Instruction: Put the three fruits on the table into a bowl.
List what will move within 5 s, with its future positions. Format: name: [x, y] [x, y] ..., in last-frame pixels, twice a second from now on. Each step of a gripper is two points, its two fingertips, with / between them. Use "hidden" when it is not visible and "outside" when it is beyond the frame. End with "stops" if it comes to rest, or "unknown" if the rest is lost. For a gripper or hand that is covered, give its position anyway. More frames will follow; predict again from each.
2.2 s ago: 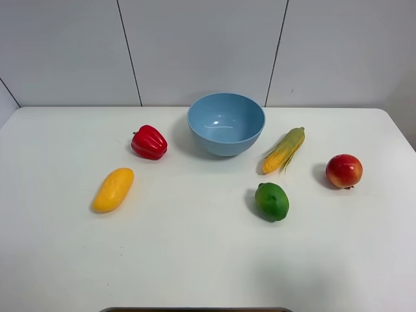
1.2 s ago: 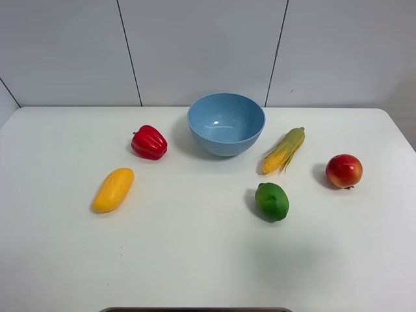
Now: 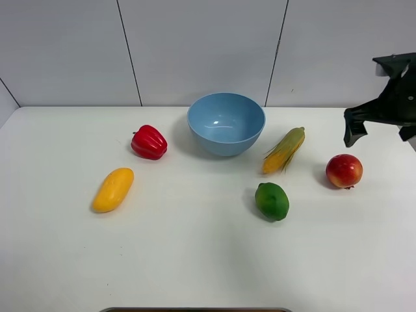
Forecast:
red pomegranate: [344, 171] [344, 171] [344, 171] [344, 171] [344, 171] [345, 171] [346, 169] [348, 165] [348, 132] [310, 93] [268, 87]
right gripper: [347, 146]/[404, 140] [337, 159]/[388, 157] [327, 173]/[372, 173] [321, 181]/[361, 183] [321, 182]/[359, 183] [324, 182]/[359, 181] [324, 180]/[360, 180] [326, 176]/[362, 175] [324, 143]/[365, 141] [285, 105]/[328, 97] [246, 100]/[285, 90]

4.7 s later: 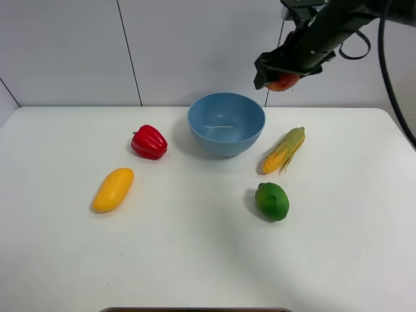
red pomegranate: [281, 75] [258, 97] [233, 118] [225, 129] [233, 128] stops
right gripper: [257, 88]/[299, 77] [237, 109]/[274, 99] [227, 118]/[260, 110] [225, 118]/[259, 112] [232, 108]/[267, 101] [245, 104]/[283, 98] [251, 127]/[290, 118] [252, 161]/[291, 147] [253, 194]/[292, 176] [253, 213]/[290, 194] [252, 217]/[289, 198]

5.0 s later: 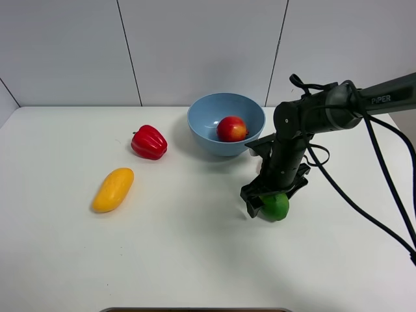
red pomegranate: [231, 130] [231, 130] [231, 130] [231, 130] [231, 130] [231, 130] [231, 130] [231, 130] [231, 130] [233, 130] [240, 131]
green lime: [272, 201] [272, 201] [272, 201] [272, 202] [272, 202] [272, 201] [272, 188] [268, 153] [249, 122] [233, 116] [217, 130]
right gripper: [252, 217]/[289, 198] [253, 215]/[288, 197] [253, 220]/[289, 200] [256, 218]/[286, 200] [257, 218]/[285, 201] [257, 216]/[285, 199] [255, 202]/[286, 185] [249, 165]/[282, 149] [231, 132]/[263, 119] [218, 120]/[249, 109] [207, 113]/[242, 104]

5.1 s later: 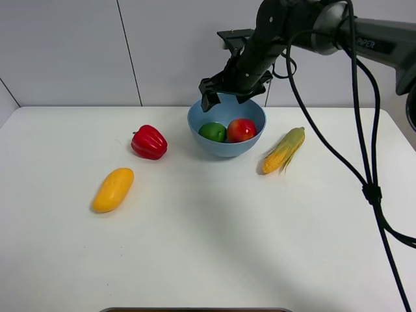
right gripper: [205, 111]/[240, 103] [241, 81]/[285, 69] [277, 51]/[330, 36] outside outside outside outside outside outside outside outside

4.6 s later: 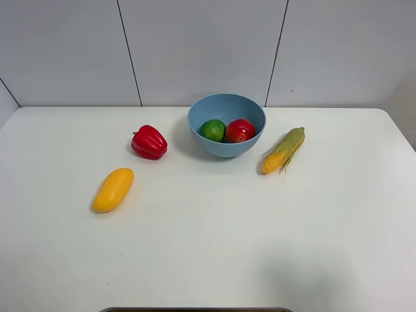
yellow mango: [113, 190] [113, 190] [113, 190] [113, 190] [113, 190] [113, 190] [113, 190] [112, 190] [109, 189] [107, 189] [106, 176]
left gripper: outside outside [8, 158]/[20, 170] [42, 153]/[80, 164] [63, 158]/[108, 169] [76, 169]/[118, 179] [89, 180]/[128, 189] [95, 186]/[130, 194] [96, 188]/[126, 197] [97, 188]/[124, 197] [96, 176]/[123, 186]

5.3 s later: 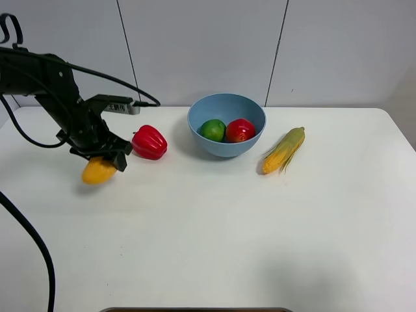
yellow mango: [105, 161] [156, 96] [204, 72] [219, 95] [217, 126] [216, 133] stops
left gripper: [95, 161]/[123, 170] [145, 99]/[174, 106] [192, 76]/[221, 81] [208, 99]/[234, 103] [201, 98]/[239, 104] [151, 93]/[194, 102] [83, 72]/[131, 84] [19, 115]/[77, 131] [0, 185]/[21, 201] outside outside

